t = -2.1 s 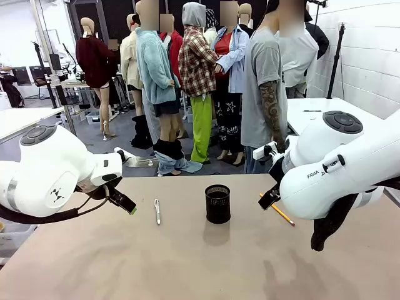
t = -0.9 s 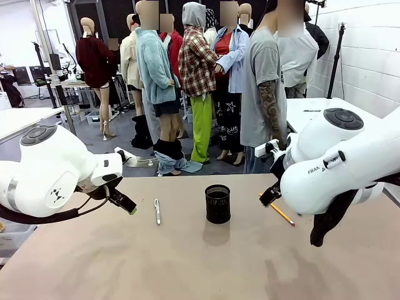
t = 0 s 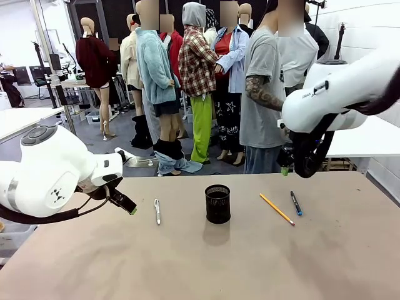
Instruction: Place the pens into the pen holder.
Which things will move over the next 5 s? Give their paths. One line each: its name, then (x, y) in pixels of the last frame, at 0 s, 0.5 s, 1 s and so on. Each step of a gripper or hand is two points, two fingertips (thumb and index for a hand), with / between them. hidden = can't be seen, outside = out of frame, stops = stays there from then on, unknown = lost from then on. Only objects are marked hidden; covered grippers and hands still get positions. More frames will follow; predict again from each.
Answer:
black marker with blue cap: (296, 203) (296, 203) (296, 203) (296, 203) (296, 203) (297, 205) (292, 193) (270, 180) (240, 174) (223, 170) (217, 171)
dark pen with white end: hidden hidden hidden hidden (311, 94) (302, 87) hidden hidden hidden hidden hidden
hand on the left: (309, 112)/(311, 117) (316, 111)/(320, 115) (319, 110)/(323, 113) (317, 103)/(319, 108) (312, 94)/(311, 99) (305, 87)/(305, 93) (299, 86)/(300, 92) outside outside outside outside
robot's right gripper: (308, 169)/(284, 174) (307, 171)/(283, 175) (308, 189)/(284, 191) (311, 200)/(286, 201) (306, 202)/(289, 203) (298, 203)/(293, 204) (295, 195)/(292, 196) (264, 172)/(263, 173) (228, 170)/(228, 172) (221, 169)/(221, 171) (211, 169)/(211, 170)

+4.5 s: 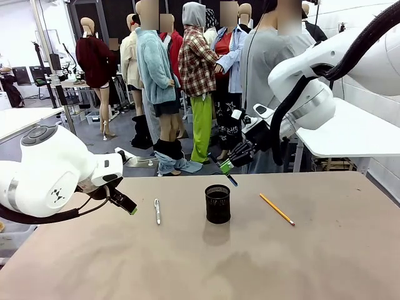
black marker with blue cap: (223, 170) (217, 171) (210, 172) (208, 175) (211, 181) (213, 191) (215, 202) (216, 206) stops
hand on the left: outside outside outside outside outside outside outside outside (326, 116)/(329, 116) (316, 101)/(318, 106) (310, 94)/(312, 99)
robot's right gripper: (221, 169)/(221, 171) (211, 169)/(211, 170) (205, 170)/(206, 171) (205, 175)/(206, 176) (210, 181)/(210, 183) (220, 177)/(221, 181) (258, 165)/(252, 168) (272, 178)/(261, 181) (273, 188)/(262, 191) (272, 195)/(261, 199) (275, 198)/(264, 202)

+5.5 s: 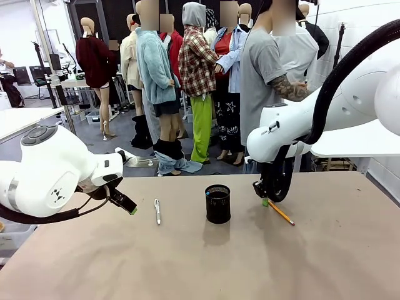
yellow pencil: (277, 209) (270, 201) (263, 193) (246, 179) (220, 170) (208, 165) (205, 166) (208, 172) (211, 198) (216, 202) (216, 202)
marker with pink cap: hidden hidden hidden hidden hidden hidden (248, 95) (212, 102) (202, 101) (203, 103) (186, 105)
yellow pencil: hidden hidden hidden hidden hidden hidden hidden hidden (207, 109) (208, 109) (193, 111)
dark pen with white end: hidden hidden hidden hidden hidden hidden hidden hidden (203, 104) (205, 105) (188, 107)
hand on the left: (311, 91)/(312, 96) outside outside outside (276, 96)/(275, 102) (266, 94)/(265, 100) (249, 94)/(248, 101) (217, 98)/(221, 107) (206, 97)/(212, 107) (206, 95)/(212, 108) (190, 97)/(197, 110)
hand on the right: (305, 84)/(300, 86) outside outside outside (269, 92)/(265, 98) (259, 92)/(254, 99) (243, 94)/(238, 101) (212, 98)/(208, 104) (205, 106)/(198, 111) (222, 130)/(206, 132) (219, 132)/(187, 131)
robot's right gripper: (274, 201)/(265, 204) (270, 203)/(269, 203) (254, 189)/(253, 190) (238, 170)/(238, 171) (212, 160)/(212, 161) (200, 158)/(201, 158) (199, 159)/(200, 160) (201, 164)/(201, 165) (202, 161)/(206, 166) (234, 143)/(236, 151) (297, 155)/(289, 160)

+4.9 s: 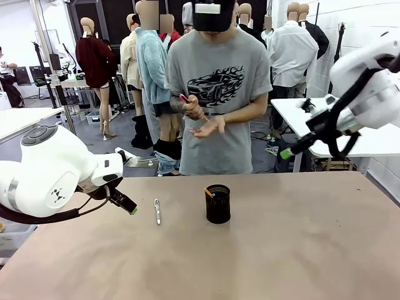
white and clear click pen: (157, 211) (157, 211) (157, 211) (157, 211) (157, 211) (157, 211) (157, 211) (157, 211) (155, 211) (151, 205) (144, 188)
marker with pink cap: (191, 105) (174, 105) (165, 105) (165, 108) (175, 112) (190, 129) (208, 158) (215, 194) (217, 205) stops
yellow pencil: (197, 111) (182, 111) (172, 112) (172, 118) (182, 126) (195, 145) (211, 174) (217, 179) (216, 188) (211, 196) (211, 196)
dark pen with white end: (193, 107) (176, 107) (168, 108) (168, 113) (178, 122) (192, 139) (209, 167) (219, 193) (220, 201) stops
hand on the left: (194, 97)/(201, 110) (179, 98)/(186, 111) (171, 99)/(176, 112) (171, 103)/(178, 116) (181, 110)/(192, 122) (195, 128)/(205, 144) (214, 160)/(221, 178) (226, 174)/(223, 186) (212, 157)/(205, 163) (186, 151)/(181, 159) (170, 177)/(167, 184)
hand on the right: (222, 132)/(191, 130) (209, 137)/(181, 135) (202, 146)/(186, 141) (211, 145)/(194, 141) (228, 145)/(211, 141) (243, 146)/(225, 142) (247, 147)/(229, 143) (247, 148)/(228, 143) (244, 152)/(227, 148) (241, 161)/(232, 162) (241, 174)/(246, 181)
robot's left gripper: (134, 211)/(115, 199) (134, 211)/(115, 199) (141, 208)/(121, 198) (150, 198)/(127, 193) (162, 207)/(139, 203) (163, 207)/(140, 205) (166, 209)/(142, 208) (162, 212)/(144, 211) (157, 214)/(151, 213) (154, 213)/(151, 212) (146, 190)/(143, 190)
robot's right gripper: (288, 150)/(281, 156) (331, 171)/(319, 171) (346, 178)/(329, 172) stops

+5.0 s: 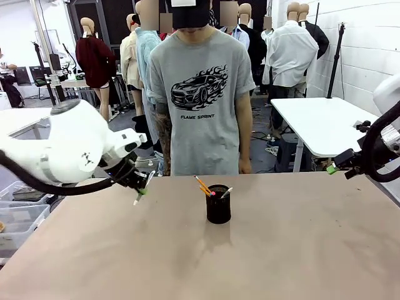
white and clear click pen: (144, 188) (161, 171) (165, 174) (184, 165) (202, 156) (208, 153) (212, 153) (219, 160) (222, 168) (224, 177) (222, 181)
hand on the left: (170, 177)/(167, 184) (166, 173)/(162, 180) (166, 173)/(162, 180) (175, 175)/(171, 182) (184, 176)/(180, 183) (187, 176)/(183, 184) stops
hand on the right: (241, 174)/(246, 181) (238, 174)/(242, 181) (240, 174)/(244, 181) (246, 175)/(250, 182) (253, 177)/(256, 184) stops
robot's left gripper: (146, 190)/(143, 190) (160, 176)/(159, 175) (164, 179)/(163, 178) (174, 174)/(174, 172) (201, 162)/(202, 161) (209, 155)/(209, 154) (211, 159)/(211, 159) (219, 165)/(219, 164) (221, 173)/(222, 173) (223, 182)/(224, 182) (222, 184)/(223, 183)

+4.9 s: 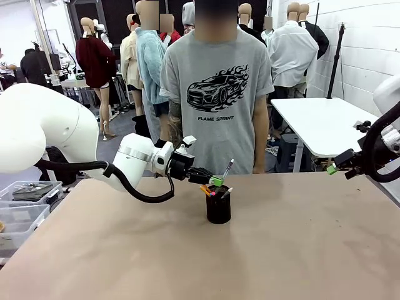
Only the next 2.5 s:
white and clear click pen: (223, 179) (221, 193) stops
robot's left gripper: (222, 184)/(223, 183) (221, 185)/(223, 182) (221, 182)/(224, 178) (215, 155)/(218, 150) (173, 145)/(169, 142) (136, 165)/(121, 165)

